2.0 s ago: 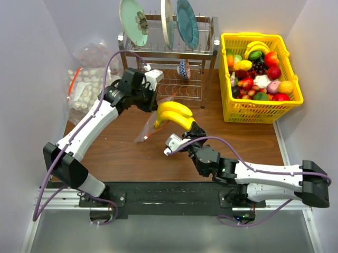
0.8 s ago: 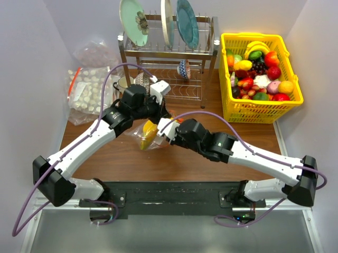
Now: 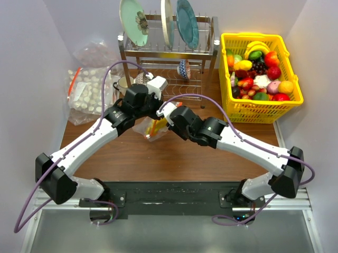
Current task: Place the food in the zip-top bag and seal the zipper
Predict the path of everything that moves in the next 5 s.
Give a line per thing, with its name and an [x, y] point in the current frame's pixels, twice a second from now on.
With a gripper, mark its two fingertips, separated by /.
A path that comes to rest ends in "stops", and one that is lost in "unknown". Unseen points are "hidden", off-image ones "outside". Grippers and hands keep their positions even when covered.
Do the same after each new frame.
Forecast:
clear zip-top bag with orange zipper: [157, 123] [156, 118] [158, 117] [163, 111] [165, 110] [162, 120] [164, 126] [164, 125] [165, 122] stops
yellow banana bunch: [160, 124] [161, 119] [162, 116] [166, 114] [168, 116] [167, 124] [170, 126] [170, 124] [170, 122] stops
robot's left gripper: [167, 109]/[167, 109] [170, 112]/[170, 112] [174, 115]/[174, 115] [176, 114]/[176, 114] [177, 115]/[177, 115] [175, 114]/[175, 114] [175, 113]/[175, 113] [173, 110]/[173, 110] [171, 109]/[171, 109] stops
robot's right gripper: [181, 129]/[184, 125] [180, 125]/[183, 121] [181, 124]/[185, 121] [189, 115]/[194, 112] [182, 120]/[186, 117] [180, 119]/[185, 115] [179, 122]/[186, 117] [179, 118]/[191, 111] [203, 110]/[215, 109] [195, 119]/[200, 120] [187, 115]/[192, 115]

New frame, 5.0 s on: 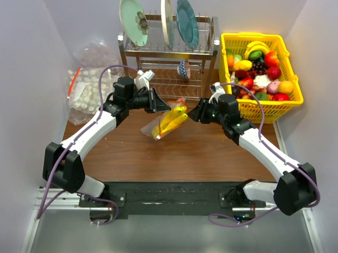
clear zip-top bag with orange zipper: [165, 120] [162, 120] [169, 106] [172, 110] [163, 107] [159, 107] [160, 109] stops
yellow banana bunch: [171, 121] [169, 121] [174, 109] [176, 112] [154, 112] [148, 112] [154, 113] stops
robot's left gripper: [170, 108]/[170, 108] [170, 108]/[170, 108] [160, 94]/[160, 94] [159, 92]/[159, 92] [161, 87]/[161, 87] [161, 96]/[161, 96] [158, 98]/[158, 98] [159, 104]/[159, 104] stops
robot's right gripper: [187, 114]/[192, 115] [185, 117]/[185, 117] [188, 98]/[188, 98] [183, 108]/[183, 108] [182, 109]/[182, 109] [183, 104]/[188, 103] [193, 99]/[202, 98] [235, 77]/[245, 81] [246, 67]/[257, 77] [246, 63]/[254, 74] [244, 63]/[249, 70]

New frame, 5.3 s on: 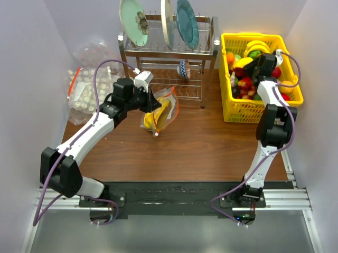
robot's right gripper: [246, 66]/[250, 71] [259, 52]/[269, 62] [248, 59]/[259, 71] [247, 55]/[255, 67] [246, 50]/[254, 62] [245, 57]/[253, 68] [243, 61]/[251, 70] [238, 63]/[243, 68] [240, 66]/[254, 76] [255, 65]/[267, 77] [260, 63]/[272, 75]

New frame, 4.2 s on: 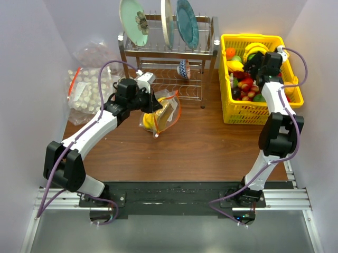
red-orange bell pepper: hidden hidden [267, 55] [266, 55] [263, 62] [262, 64] [261, 64] [262, 65] [261, 64] [222, 75] [196, 88]
red apple: [275, 74] hidden hidden hidden hidden hidden hidden hidden hidden [271, 64] [271, 64]
robot's right gripper: [247, 67]/[260, 77] [256, 66]/[268, 77] [260, 61]/[271, 72] [258, 61]/[268, 72] [262, 60]/[273, 73] [262, 60]/[273, 73] [257, 61]/[267, 72] [257, 63]/[264, 71] [256, 63]/[265, 71] [210, 73]/[221, 74] [176, 112]/[186, 108]

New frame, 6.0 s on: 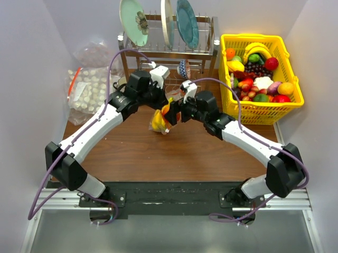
red-orange bell pepper: [169, 112] [169, 116] [168, 118] [168, 120] [167, 121] stops
red apple: [271, 64] [271, 64] hidden hidden [273, 63] [275, 61] [274, 60] hidden hidden hidden [253, 65]
robot's left gripper: [168, 102]/[168, 102] [169, 103]/[169, 103] [169, 105]/[169, 105] [169, 110]/[169, 110] [170, 112]/[170, 112] [170, 112]/[170, 112] [169, 112]/[169, 112] stops
robot's right gripper: [164, 116]/[178, 108] [171, 106]/[188, 99] [215, 83]/[236, 85] [248, 72]/[264, 84] [261, 73]/[271, 87] [270, 55]/[277, 69] [269, 55]/[274, 69] [273, 55]/[276, 69] [273, 60]/[277, 70] [264, 62]/[270, 71] [248, 63]/[258, 68]

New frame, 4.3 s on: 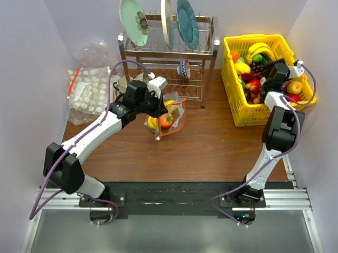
red apple: hidden [256, 64] [235, 73] [199, 105] [180, 116] [173, 114] [167, 124] [167, 125] [167, 125] stops
robot's right gripper: [269, 63]/[274, 73] [254, 62]/[263, 69] [230, 71]/[242, 72] [196, 111]/[204, 107] [172, 128]/[179, 122] [170, 116]/[178, 112] [169, 114]/[183, 108] [192, 95]/[211, 91] [232, 80]/[252, 84] [239, 69]/[251, 78] [240, 55]/[249, 65]

